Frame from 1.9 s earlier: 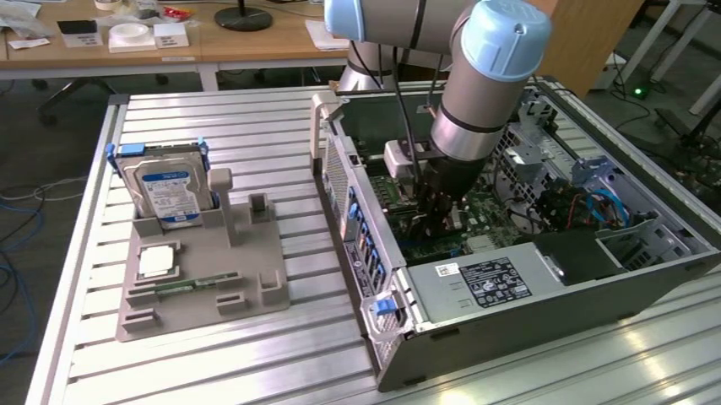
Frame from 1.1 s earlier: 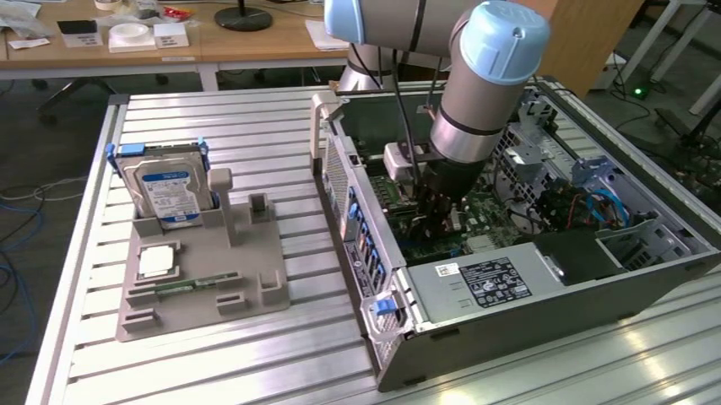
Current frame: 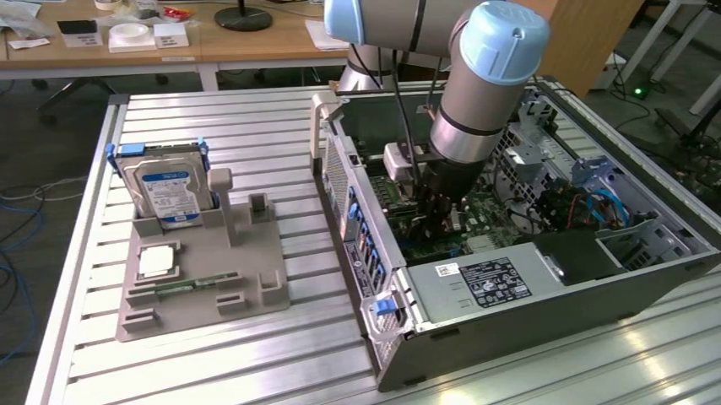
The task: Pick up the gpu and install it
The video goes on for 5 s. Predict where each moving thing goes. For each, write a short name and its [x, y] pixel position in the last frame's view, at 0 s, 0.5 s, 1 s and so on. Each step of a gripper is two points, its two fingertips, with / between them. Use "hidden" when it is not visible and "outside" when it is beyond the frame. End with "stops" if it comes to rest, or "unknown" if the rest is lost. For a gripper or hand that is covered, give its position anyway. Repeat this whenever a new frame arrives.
gripper: [419, 231]/[423, 241] [418, 229]/[424, 243] [420, 226]/[425, 240] [423, 220]/[428, 233] [426, 212]/[432, 226] [427, 210]/[433, 223] [429, 214]/[431, 219] stops

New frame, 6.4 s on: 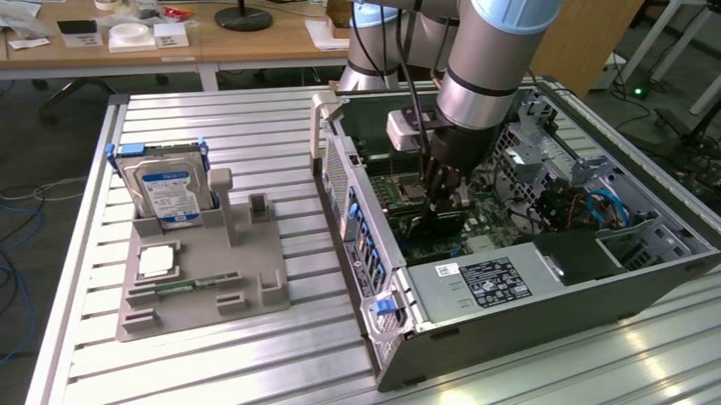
gripper: [427, 215]/[428, 215] [427, 215]/[427, 215] [425, 214]/[425, 214] [421, 214]/[421, 214] [411, 216]/[411, 216] [409, 217]/[409, 217] [408, 220]/[408, 220] [409, 217]/[409, 217] [409, 215]/[409, 215] [419, 213]/[419, 213] [422, 213]/[422, 213]

